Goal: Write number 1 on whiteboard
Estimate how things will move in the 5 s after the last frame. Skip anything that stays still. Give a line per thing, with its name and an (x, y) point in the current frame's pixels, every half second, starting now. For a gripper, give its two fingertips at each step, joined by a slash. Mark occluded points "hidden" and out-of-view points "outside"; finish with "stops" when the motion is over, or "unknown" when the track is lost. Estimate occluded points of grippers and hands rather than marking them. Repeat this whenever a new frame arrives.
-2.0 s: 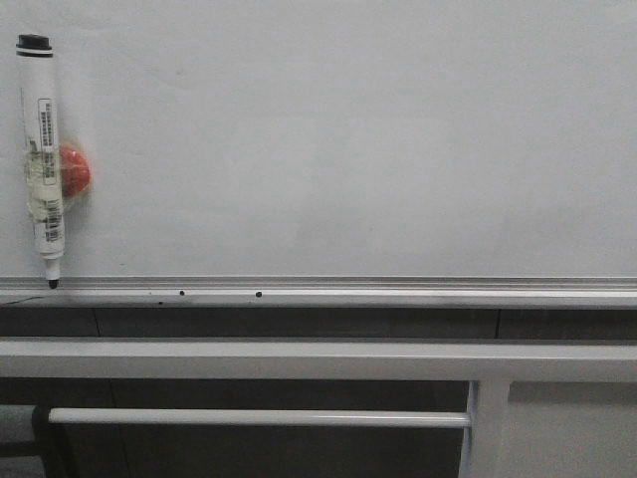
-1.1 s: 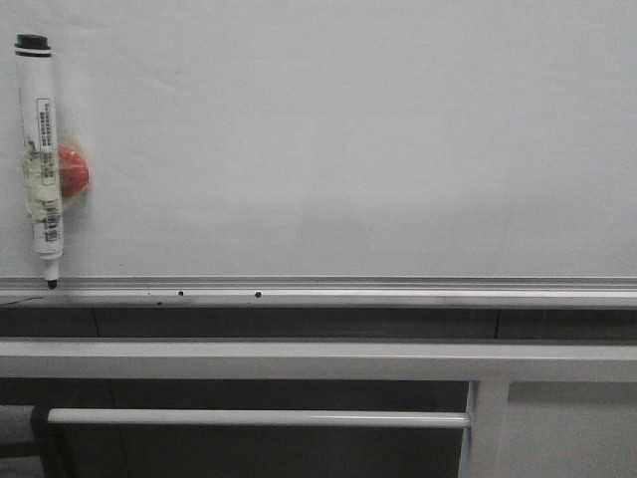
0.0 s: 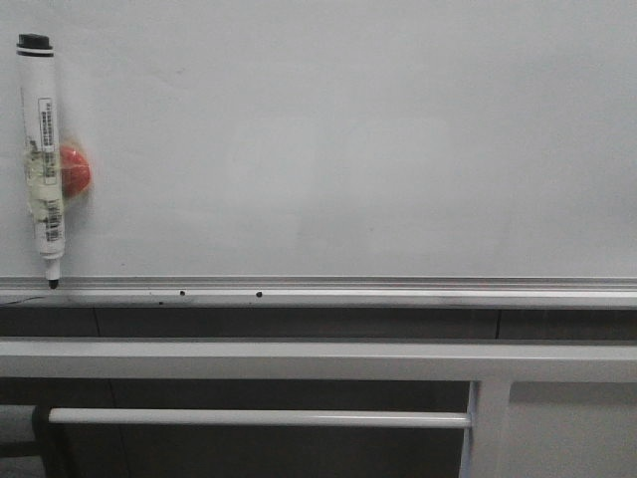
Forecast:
left gripper: outside outside outside outside outside outside outside outside (11, 206)/(0, 244) (68, 244)/(0, 280) (101, 243)/(10, 291)

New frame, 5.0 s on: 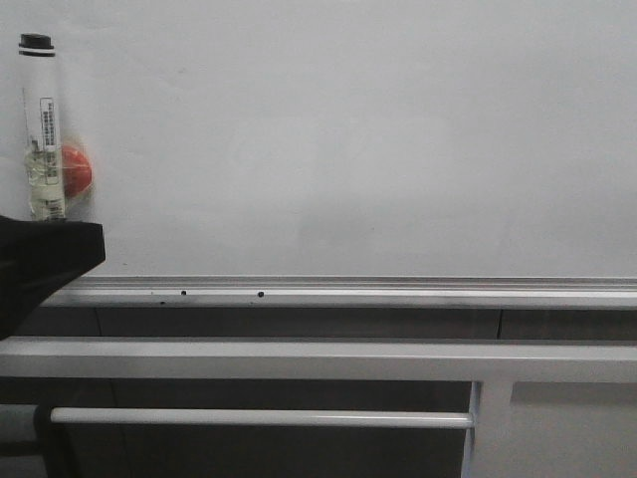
white marker with taped red magnet: (44, 159) (44, 159) (36, 159) (104, 180) (153, 209) (197, 240) (241, 272) (249, 229) (251, 197) (255, 183) (258, 173)
left gripper: (101, 243)/(10, 291) (93, 226)/(22, 267) (84, 229)/(30, 277) (140, 261)/(139, 280) (163, 276)/(173, 299) (179, 288)/(189, 323) (194, 299)/(204, 346) (202, 247)/(213, 295) (210, 208)/(221, 258) (220, 190)/(230, 240) (222, 181)/(234, 231)
right gripper: outside outside outside outside outside outside (552, 267)/(591, 171) (381, 212)/(423, 167) (280, 181)/(327, 162) (256, 175)/(308, 157) (262, 162)/(301, 146)

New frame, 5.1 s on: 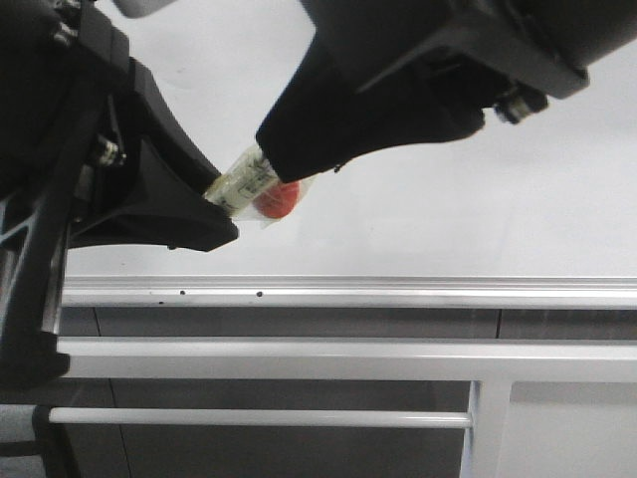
white marker with taped red magnet: (259, 172) (257, 168) (249, 116) (328, 84) (479, 93) (563, 113) (557, 78) (551, 42) (525, 92) (499, 141) (475, 209)
left gripper: (221, 181)/(233, 232) (219, 179)/(232, 237) (174, 124)/(199, 225) (32, 88)/(0, 214) outside outside outside outside outside outside outside
right gripper: (272, 157)/(303, 141) (275, 151)/(303, 137) (264, 100)/(294, 88) (362, 65)/(391, 56) (546, 74)/(562, 66) (631, 98)/(635, 88) (617, 63)/(631, 55) (602, 28)/(627, 22) (568, 81)/(593, 73) (533, 134)/(559, 124) (503, 205)/(527, 187)

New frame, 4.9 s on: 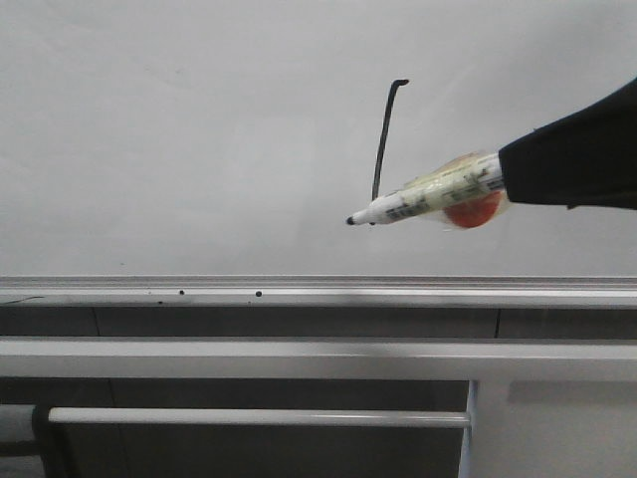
white marker with taped red magnet: (478, 181) (447, 280) (375, 239) (384, 232) (343, 191) (285, 172) (274, 179) (252, 174) (264, 166) (271, 165) (278, 164)
left gripper: outside outside outside outside (80, 169)/(90, 274) (155, 175)/(173, 275) (201, 193)/(221, 287) (207, 204)/(230, 301) (208, 206)/(229, 296) (209, 214)/(227, 284) (211, 222)/(225, 271)
right gripper: (506, 176)/(532, 164) (476, 278)/(493, 247) (404, 227)/(430, 209) (411, 214)/(437, 198) (372, 161)/(398, 141) (310, 134)/(337, 119) (301, 140)/(330, 127) (274, 136)/(305, 125) (274, 114)/(323, 104) (253, 84)/(351, 75) (231, 54)/(378, 46)

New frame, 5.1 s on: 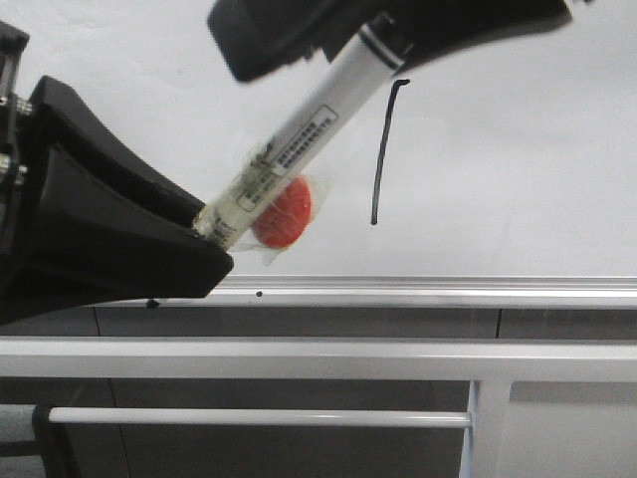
white marker with taped red magnet: (280, 163) (274, 113) (120, 76) (79, 73) (107, 103) (123, 143) (142, 138) (141, 122) (135, 118) (143, 114) (146, 115)
left gripper: (211, 223)/(225, 269) (231, 204)/(247, 229) (125, 175)/(137, 188) (106, 163)/(63, 206) (139, 194)/(67, 267) (154, 231)/(122, 306) (172, 221)/(169, 279) (173, 203)/(180, 248) (169, 199)/(174, 244) (176, 202)/(173, 251) (164, 229)/(144, 288)

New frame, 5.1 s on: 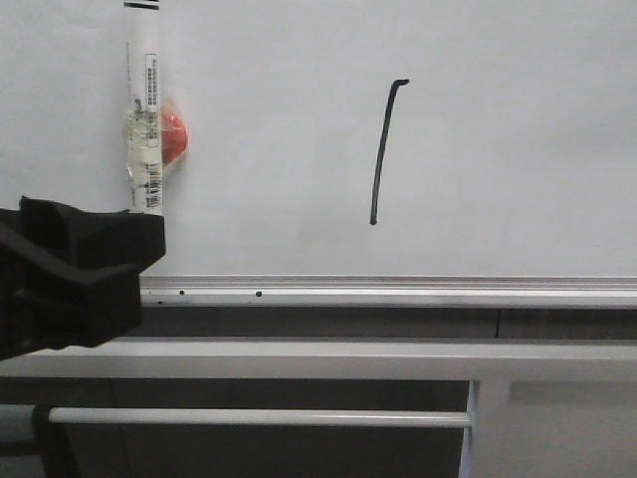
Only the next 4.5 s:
left gripper: (161, 235)/(138, 295) (65, 243)/(52, 294) (18, 247)/(0, 294) (50, 247)/(0, 296) (75, 249)/(0, 299) outside outside outside outside outside

